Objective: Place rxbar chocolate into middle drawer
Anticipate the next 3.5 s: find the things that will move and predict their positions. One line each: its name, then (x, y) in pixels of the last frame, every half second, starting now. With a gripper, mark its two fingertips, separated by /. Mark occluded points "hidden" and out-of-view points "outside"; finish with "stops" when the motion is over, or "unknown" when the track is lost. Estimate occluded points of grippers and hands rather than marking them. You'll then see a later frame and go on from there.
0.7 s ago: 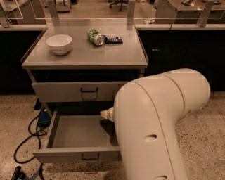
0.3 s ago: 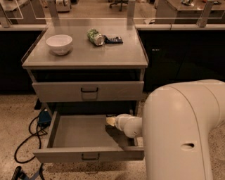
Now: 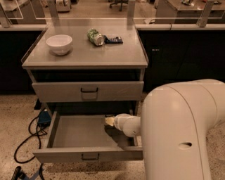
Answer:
dark chocolate rxbar: (110, 120) (111, 128) (111, 132) (110, 133) (110, 133) (111, 134) stops
robot gripper: (105, 121)/(106, 120) (106, 128)/(106, 127) (106, 132)/(106, 130) (105, 133)/(106, 131) (105, 133)/(106, 131) (107, 133)/(107, 131) (104, 134)/(104, 132) (100, 134)/(101, 133)

